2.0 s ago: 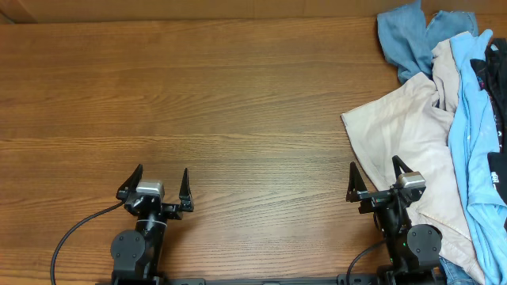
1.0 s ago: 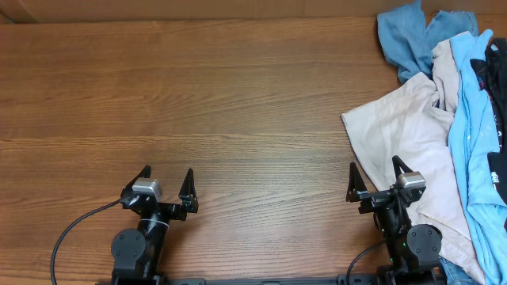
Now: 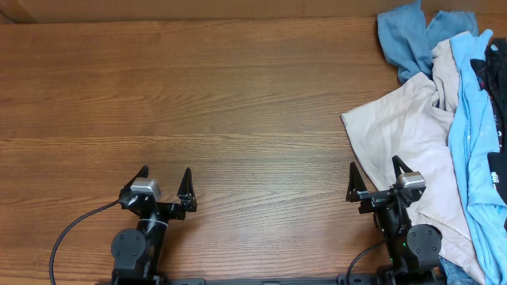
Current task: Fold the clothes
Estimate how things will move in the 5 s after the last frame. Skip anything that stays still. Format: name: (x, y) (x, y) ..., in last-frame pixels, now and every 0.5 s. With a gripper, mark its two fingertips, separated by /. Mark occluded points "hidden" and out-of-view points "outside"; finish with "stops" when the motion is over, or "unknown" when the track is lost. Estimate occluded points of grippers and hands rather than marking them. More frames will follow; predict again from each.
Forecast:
light blue printed T-shirt: (478, 152) (478, 152) (478, 152) (478, 152) (478, 152) (478, 152) (478, 152) (478, 152) (477, 152) (474, 151) (434, 133)
robot's left gripper: (148, 168)/(187, 169) (148, 168)/(187, 169) (148, 168)/(187, 169) (145, 175)/(185, 175) (140, 174)/(183, 172) (138, 165)/(182, 161) (138, 162)/(182, 158) (138, 162)/(182, 158) (138, 162)/(182, 158) (137, 158)/(181, 154) (137, 155)/(181, 151)
robot's right gripper: (352, 163)/(393, 157) (352, 163)/(393, 157) (353, 163)/(393, 157) (358, 161)/(399, 159) (371, 138)/(416, 141) (425, 126)/(470, 148) (473, 176)/(495, 197) (467, 184)/(488, 205) (469, 194)/(478, 204) (470, 152)/(470, 152) (332, 108)/(332, 108)

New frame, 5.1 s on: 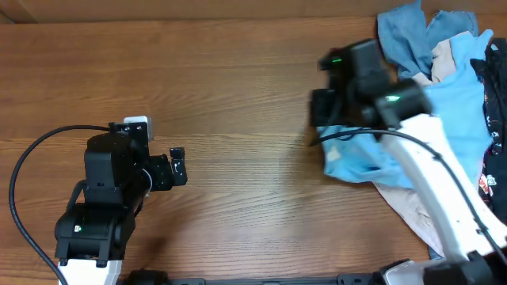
light blue printed T-shirt: (424, 129) (404, 127) (384, 125) (364, 123) (364, 123) (341, 120) (305, 117) (234, 114) (220, 113) stops
robot's left gripper: (137, 155)/(181, 151) (137, 155)/(181, 151) (142, 142)/(184, 139) (194, 142)/(226, 137) (233, 142)/(257, 134) (247, 136)/(248, 136) (178, 114)/(178, 114) (91, 135)/(112, 108) (164, 143)/(201, 140) (163, 152)/(188, 157) (168, 159)/(192, 168)
robot's right gripper: (306, 109)/(306, 109) (227, 118)/(227, 118) (247, 102)/(285, 90) (362, 84)/(408, 90) (380, 86)/(425, 96) (379, 88)/(425, 97) (379, 89)/(425, 98) (379, 90)/(425, 100) (379, 94)/(425, 103) stops

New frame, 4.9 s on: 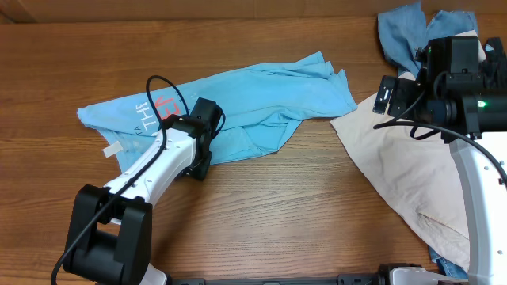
light blue printed T-shirt: (220, 113) (220, 113) (220, 113) (220, 113) (221, 112) (221, 110) (220, 108) (220, 108) (224, 116) (231, 129) (234, 136)
robot's left gripper: (167, 162)/(191, 171) (170, 162)/(192, 172) (175, 155)/(189, 162) (183, 159)/(183, 159) (171, 157)/(171, 157) (132, 163)/(133, 163) (115, 161)/(115, 161) (115, 161)/(115, 161) (114, 160)/(115, 160) (112, 157)/(112, 157) (112, 156)/(112, 156)
robot's right gripper: (379, 96)/(425, 105) (379, 96)/(425, 105) (379, 96)/(425, 105) (379, 96)/(425, 105) (373, 96)/(417, 105) (347, 105)/(381, 112) (328, 106)/(354, 109) (329, 106)/(354, 107) (346, 125)/(346, 125) (365, 109)/(366, 109) (352, 124)/(375, 128)

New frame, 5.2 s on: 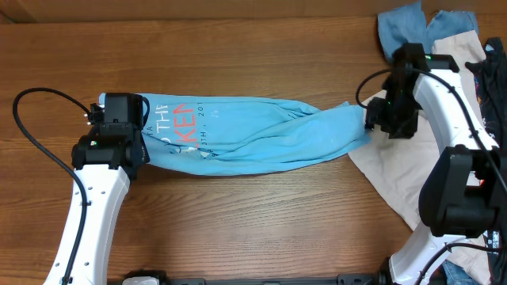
light blue printed T-shirt: (234, 136) (234, 136) (234, 136) (234, 131) (242, 112) (234, 115) (242, 133) (238, 95) (210, 38) (219, 64) (228, 89)
robot's left gripper: (112, 156)/(112, 156) (113, 156)/(113, 156) (113, 156)/(113, 156) (109, 137)/(109, 137) (78, 112)/(78, 112) (52, 104)/(52, 104) (43, 74)/(43, 74) outside (37, 1)/(37, 1) (130, 98)/(131, 97) (148, 161)/(148, 161)
robot's right gripper: (365, 131)/(388, 136) (361, 138)/(375, 142) (364, 141)/(364, 141) (380, 109)/(380, 109) (407, 78)/(407, 78) (439, 58)/(440, 58) (429, 33)/(430, 33) outside outside (371, 83)/(371, 83) (368, 132)/(369, 132)

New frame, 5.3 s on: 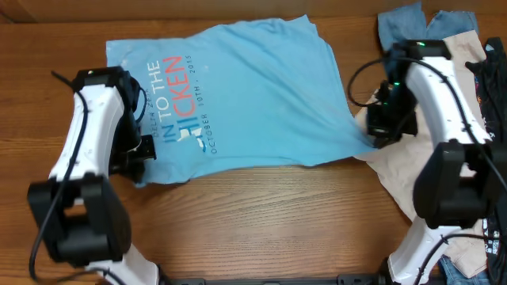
light blue printed T-shirt: (234, 105) (228, 119) (228, 116) (226, 118) (226, 117) (222, 83) (226, 144) (226, 136) (228, 123) (233, 107) (237, 90)
robot's left gripper: (137, 183)/(137, 183) (78, 196)/(78, 195) (85, 177)/(85, 177) (88, 158)/(88, 158) (96, 149)/(96, 149) (21, 72)/(21, 72) outside (27, 30)/(27, 30) outside (47, 4)/(47, 4) (126, 97)/(126, 97)
robot's right gripper: (379, 147)/(379, 148) (389, 152)/(389, 152) (383, 136)/(383, 136) (363, 110)/(363, 110) (361, 114)/(361, 114) (422, 45)/(422, 45) (484, 64)/(484, 64) (409, 26)/(409, 26) outside (418, 19)/(419, 19) (381, 114)/(382, 114)

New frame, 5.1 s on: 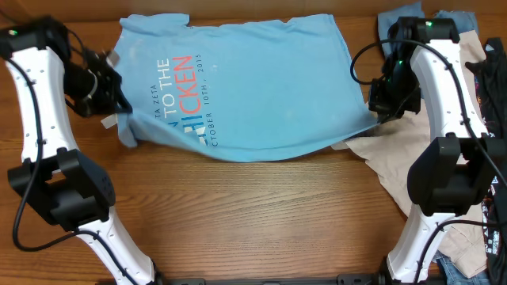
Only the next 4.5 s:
light blue printed T-shirt: (238, 87) (234, 92) (228, 113) (224, 120) (221, 114) (216, 110) stops
robot's left gripper: (131, 111)/(131, 111) (134, 152)/(134, 152) (112, 196)/(113, 196) (76, 205)/(76, 205) (73, 194)/(74, 194) (64, 169)/(64, 169) (74, 157)/(74, 157) (80, 151)/(81, 151) (78, 168)/(95, 154) (95, 200)/(113, 185)
robot's right gripper: (380, 121)/(380, 121) (372, 136)/(372, 136) (371, 178)/(371, 178) (372, 171)/(372, 171) (370, 152)/(370, 152) (362, 125)/(362, 125) (355, 114)/(355, 114) (354, 106)/(354, 106) (339, 105)/(362, 107) (332, 122)/(344, 122)

